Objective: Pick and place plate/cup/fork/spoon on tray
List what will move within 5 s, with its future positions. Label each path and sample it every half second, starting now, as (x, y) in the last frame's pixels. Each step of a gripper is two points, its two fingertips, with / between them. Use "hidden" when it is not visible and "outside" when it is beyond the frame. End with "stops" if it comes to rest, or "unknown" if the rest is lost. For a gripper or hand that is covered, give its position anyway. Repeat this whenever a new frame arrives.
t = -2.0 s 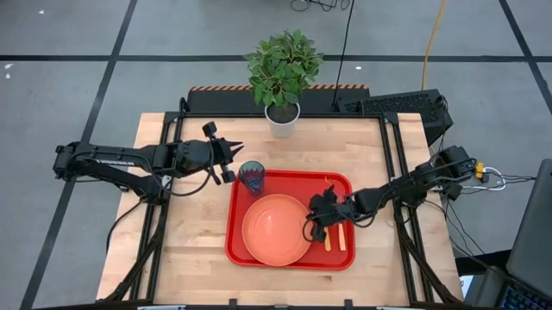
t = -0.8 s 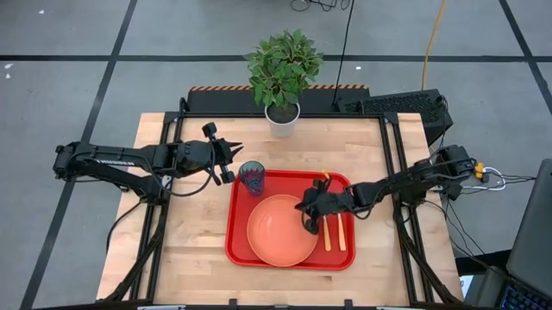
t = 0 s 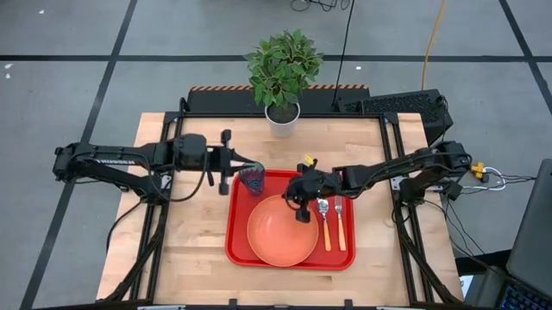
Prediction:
robot's left gripper: (254, 162)/(254, 165) (246, 162)/(245, 165) (237, 161)/(237, 164) (237, 162)/(237, 165) (237, 162)/(237, 165) (237, 162)/(237, 165) (237, 163)/(237, 166) (237, 161)/(237, 164) (237, 163)/(237, 166) (236, 147)/(237, 150) (235, 137)/(235, 140)
robot's right gripper: (282, 198)/(282, 198) (276, 208)/(276, 208) (286, 209)/(286, 209) (286, 201)/(286, 201) (285, 196)/(285, 196) (285, 193)/(285, 193) (283, 195)/(283, 195) (315, 218)/(315, 218) (320, 227)/(320, 227) (324, 230)/(324, 230) (327, 236)/(327, 236)

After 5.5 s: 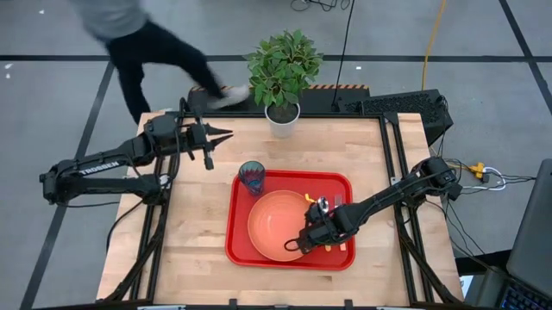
robot's right gripper: (315, 240)/(315, 240) (322, 239)/(322, 239) (326, 238)/(328, 238) (325, 238)/(330, 238) (325, 237)/(329, 236) (326, 232)/(330, 232) stops

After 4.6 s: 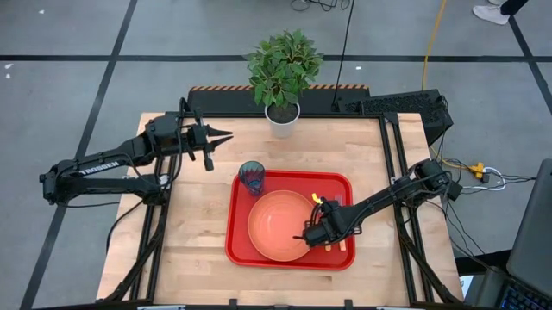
robot's right gripper: (327, 229)/(331, 228) (327, 228)/(331, 228) (324, 227)/(328, 226) (322, 228)/(326, 228) (324, 231)/(327, 231) (327, 231)/(330, 231) (328, 230)/(332, 230) (327, 230)/(332, 230) (324, 231)/(333, 230) (332, 227)/(341, 227) (347, 232)/(356, 232)

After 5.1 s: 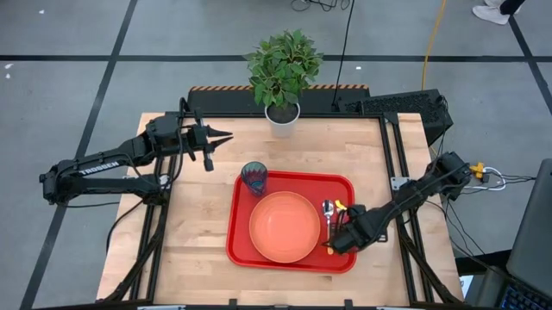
robot's left gripper: (233, 134)/(233, 137) (233, 134)/(233, 137) (233, 135)/(233, 137) (233, 134)/(233, 137) (233, 138)/(234, 140) (235, 145)/(236, 148) stops
robot's right gripper: (349, 234)/(358, 235) (353, 235)/(362, 235) (357, 240)/(365, 239) (344, 258)/(344, 258) (339, 281)/(339, 281) (341, 277)/(341, 277) (345, 272)/(345, 272) (345, 269)/(345, 269) (342, 266)/(342, 266) (340, 266)/(340, 266) (338, 263)/(338, 263)

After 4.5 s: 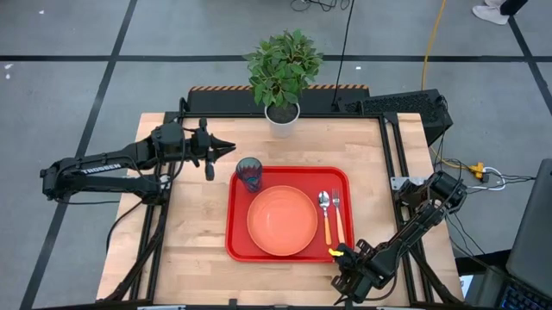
robot's right gripper: (340, 266)/(340, 266) (338, 263)/(338, 263) (337, 260)/(337, 260) (339, 259)/(339, 259) (352, 268)/(352, 268) (365, 237)/(365, 237) (372, 223)/(372, 223) (369, 207)/(369, 207) (356, 198)/(356, 198) (353, 201)/(353, 201) (347, 205)/(347, 205)

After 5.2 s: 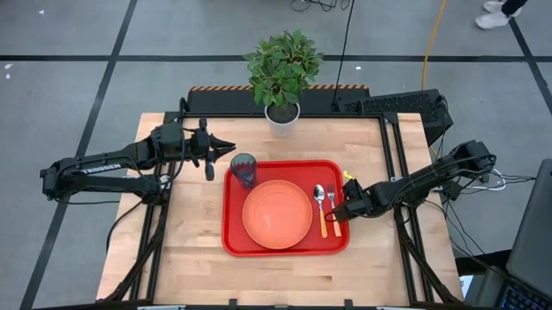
robot's left gripper: (236, 145)/(236, 148) (236, 145)/(236, 148) (236, 145)/(236, 148) (236, 145)/(236, 148) (236, 145)/(236, 148) (236, 145)/(236, 148) (236, 145)/(236, 148) (236, 149)/(236, 151) (226, 154)/(226, 157) (215, 159)/(215, 161) (212, 153)/(212, 155)
robot's right gripper: (346, 206)/(346, 206) (342, 210)/(342, 210) (343, 214)/(343, 214) (342, 214)/(342, 214) (342, 215)/(342, 215) (342, 215)/(342, 215) (343, 214)/(343, 214) (343, 204)/(343, 204) (326, 202)/(326, 202) (336, 197)/(336, 197) (325, 182)/(325, 182)

